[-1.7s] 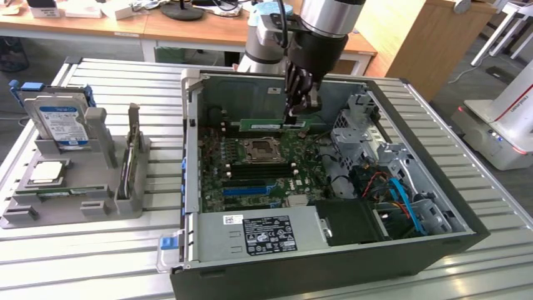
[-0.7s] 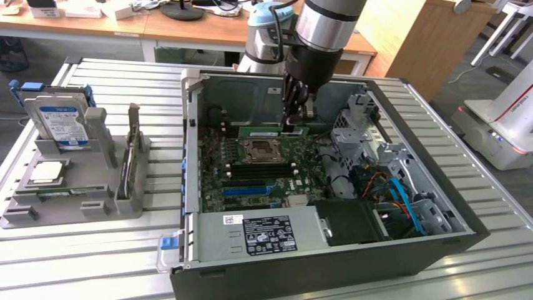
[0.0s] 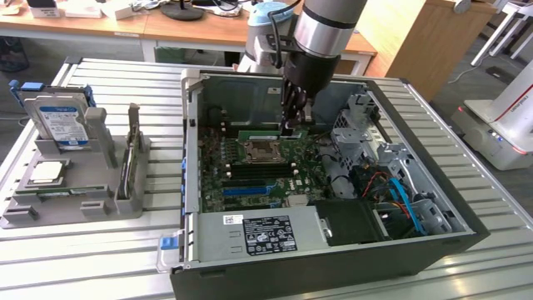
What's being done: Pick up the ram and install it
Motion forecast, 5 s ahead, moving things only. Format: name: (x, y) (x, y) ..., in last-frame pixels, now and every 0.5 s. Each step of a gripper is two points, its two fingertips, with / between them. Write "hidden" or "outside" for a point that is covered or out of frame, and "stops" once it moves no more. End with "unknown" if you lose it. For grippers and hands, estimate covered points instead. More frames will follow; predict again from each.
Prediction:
green RAM stick: (272, 136) (271, 139) (270, 142) (270, 145) (270, 147) (270, 149) (270, 151) (269, 153) stops
black robot gripper: (286, 136)/(287, 133) (285, 139)/(286, 136) (285, 142)/(285, 139) (284, 145)/(285, 142) (283, 147)/(284, 143) (283, 149)/(284, 146) (282, 151)/(283, 148) (282, 152)/(283, 149) stops

